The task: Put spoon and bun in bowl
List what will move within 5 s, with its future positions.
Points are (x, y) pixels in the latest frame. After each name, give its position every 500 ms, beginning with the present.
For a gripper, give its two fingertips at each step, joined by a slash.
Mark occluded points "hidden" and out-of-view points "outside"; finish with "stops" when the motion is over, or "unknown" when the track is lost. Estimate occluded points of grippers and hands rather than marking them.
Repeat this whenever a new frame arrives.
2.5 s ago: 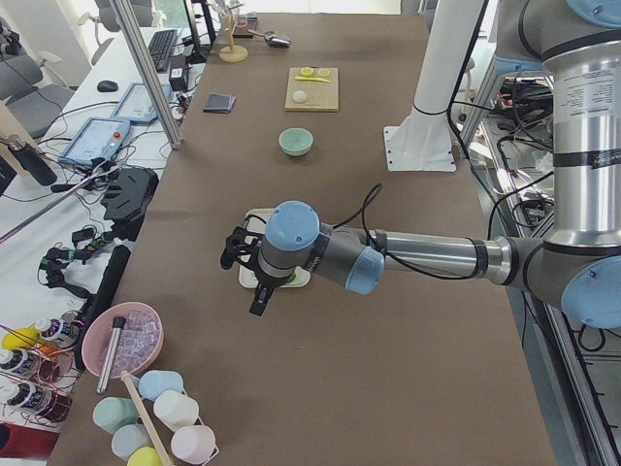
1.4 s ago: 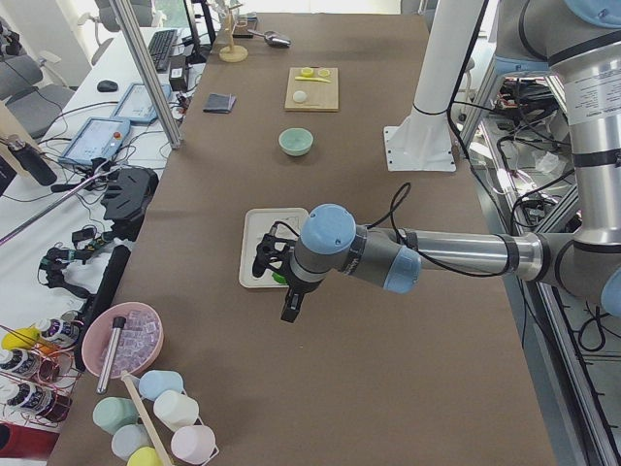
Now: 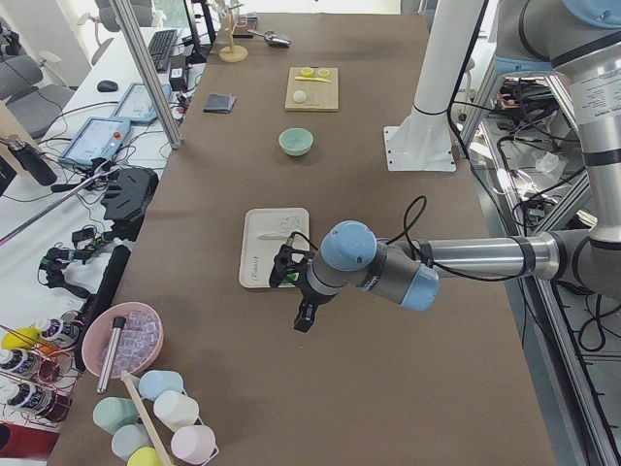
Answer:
white spoon: (278, 235) hidden hidden hidden (278, 235) (278, 235) (278, 235) (279, 226) (281, 189) (292, 146) (294, 132)
left gripper: (301, 331)/(305, 326) (295, 320)/(298, 315) (289, 308)/(291, 304) (273, 278)/(274, 274) (266, 251)/(266, 247) (268, 241)/(268, 237) (270, 241)/(270, 236) (270, 229)/(270, 226) (273, 191)/(273, 189) (286, 149)/(286, 146) (287, 134)/(287, 131)
right gripper: outside outside outside (304, 27)/(306, 25) (300, 49)/(302, 48) (302, 65)/(303, 63) (301, 68)/(303, 66) (300, 69)/(302, 67) (298, 73)/(300, 71) (297, 82)/(299, 80) (297, 88)/(299, 86)

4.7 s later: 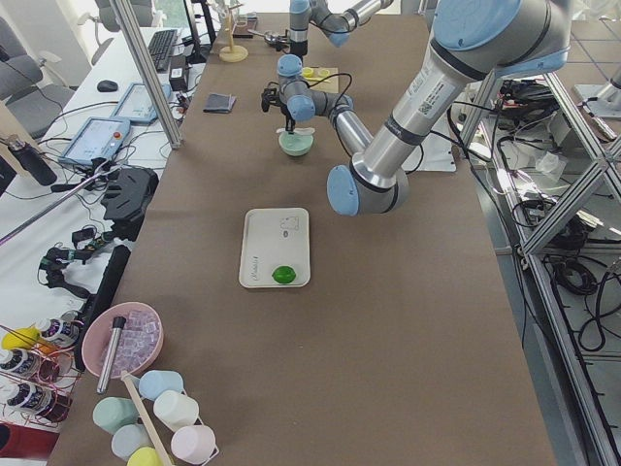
white spoon: (296, 131) (293, 132) (291, 135) (291, 138) (290, 141) (290, 143) hidden hidden hidden (287, 141) (287, 141)
left gripper: (290, 134)/(290, 131) (286, 135)/(286, 132) (282, 136)/(282, 133) (278, 137)/(278, 134) (274, 138)/(275, 134) (268, 145)/(269, 142) (259, 160)/(261, 156) (250, 174)/(253, 170) (241, 206)/(246, 203) (232, 248)/(239, 246) (241, 291)/(249, 289)
right gripper: (297, 85)/(299, 84) (298, 90)/(300, 88) (297, 92)/(299, 90) (296, 94)/(298, 92) (295, 96)/(297, 94) (295, 99)/(297, 97) (295, 104)/(297, 101) (296, 108)/(298, 105) (297, 85)/(299, 83) (299, 47)/(302, 46) (302, 25)/(305, 24)

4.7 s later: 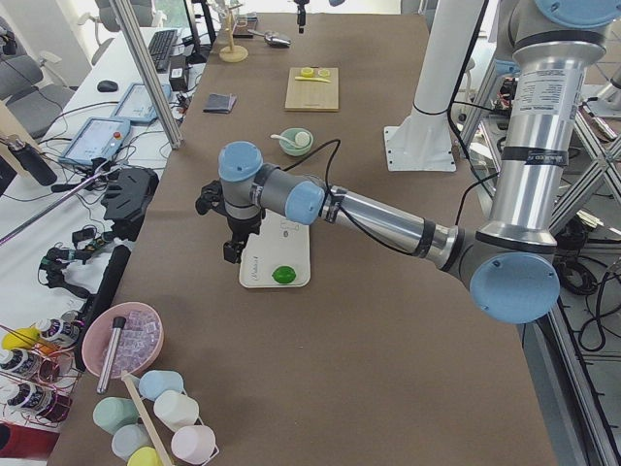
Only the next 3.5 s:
left gripper: (229, 262)/(237, 261) (248, 306)/(256, 304) (261, 336)/(269, 334) (261, 335)/(268, 333) (260, 334)/(267, 332) (260, 333)/(267, 331) stops
right gripper: (300, 34)/(303, 33) (303, 20)/(306, 19) (305, 10)/(308, 9) (308, 11)/(310, 10) (310, 13)/(313, 12) stops

